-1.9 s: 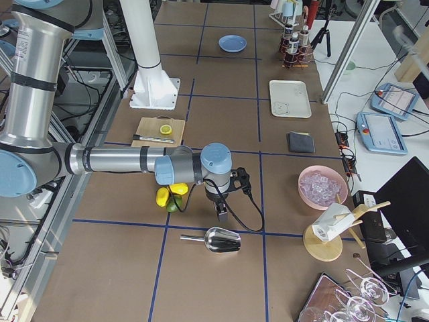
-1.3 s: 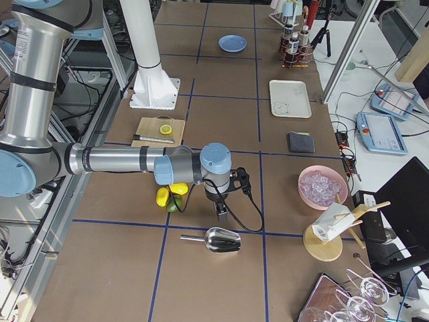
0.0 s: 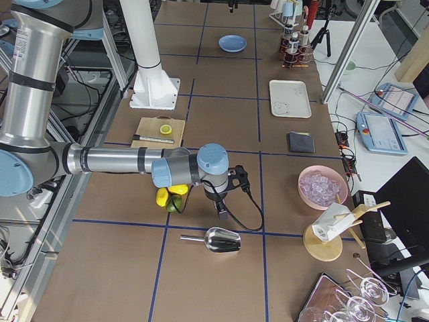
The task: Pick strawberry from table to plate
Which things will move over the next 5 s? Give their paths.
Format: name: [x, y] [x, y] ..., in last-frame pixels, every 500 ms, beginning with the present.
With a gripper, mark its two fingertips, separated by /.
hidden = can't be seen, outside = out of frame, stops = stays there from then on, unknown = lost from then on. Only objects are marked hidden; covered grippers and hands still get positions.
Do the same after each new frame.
blue plate: [233, 44] [233, 44] [233, 44] [233, 44] [233, 44] [233, 44] [235, 45] [237, 49] [235, 70] [232, 79] [229, 88]
robot's left gripper: [236, 9]/[232, 13] [233, 22]/[229, 25] [234, 29]/[230, 32] [236, 30]/[233, 34] [237, 32]/[234, 36] [236, 36]/[233, 40] [236, 39]/[235, 40] [240, 42]/[240, 42] [233, 64]/[234, 65] [226, 84]/[226, 84] [226, 86]/[226, 86]

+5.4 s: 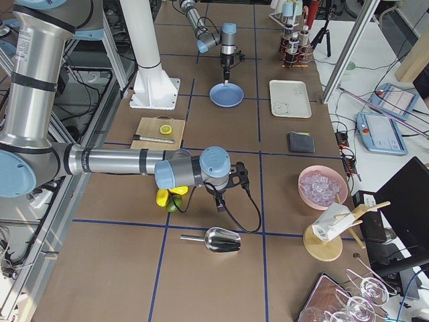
small red strawberry: hidden hidden hidden [223, 179] [223, 179] [222, 179] [223, 167] [226, 130] [227, 107] [224, 93] [224, 93]
robot's left gripper: [226, 86]/[226, 86] [228, 80]/[228, 82] [229, 78]/[229, 81] [229, 79]/[229, 81] [229, 78]/[229, 81] [229, 78]/[229, 80] [229, 77]/[230, 79] [235, 60]/[236, 61] [242, 40]/[241, 41] [242, 26]/[239, 29] [242, 26]/[239, 28]
robot's right gripper: [214, 183]/[220, 205] [217, 172]/[219, 192] [216, 168]/[215, 186] [222, 170]/[219, 186] [223, 172]/[221, 187] [221, 175]/[220, 185] [220, 169]/[219, 175] [224, 131]/[224, 137] [224, 98]/[223, 102] [222, 90]/[221, 95] [223, 93]/[222, 96]

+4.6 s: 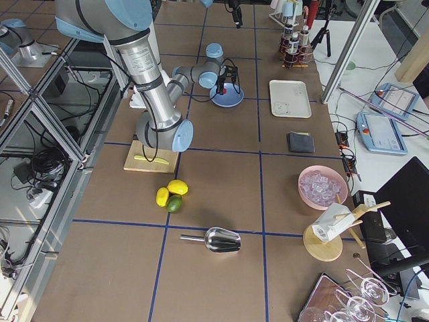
robot's left gripper: [242, 26]/[239, 29] [242, 26]/[239, 28] [242, 25]/[239, 28] [242, 26]/[239, 29] [241, 26]/[239, 30] [243, 17]/[238, 22] outside/[244, 3] outside outside stops
robot's right gripper: [222, 90]/[221, 95] [223, 93]/[222, 97] [223, 95]/[222, 98] [223, 94]/[222, 100] [223, 84]/[220, 97] [224, 95]/[222, 110] [229, 128]/[231, 146] [226, 176]/[232, 197] [219, 192]/[224, 215] stops

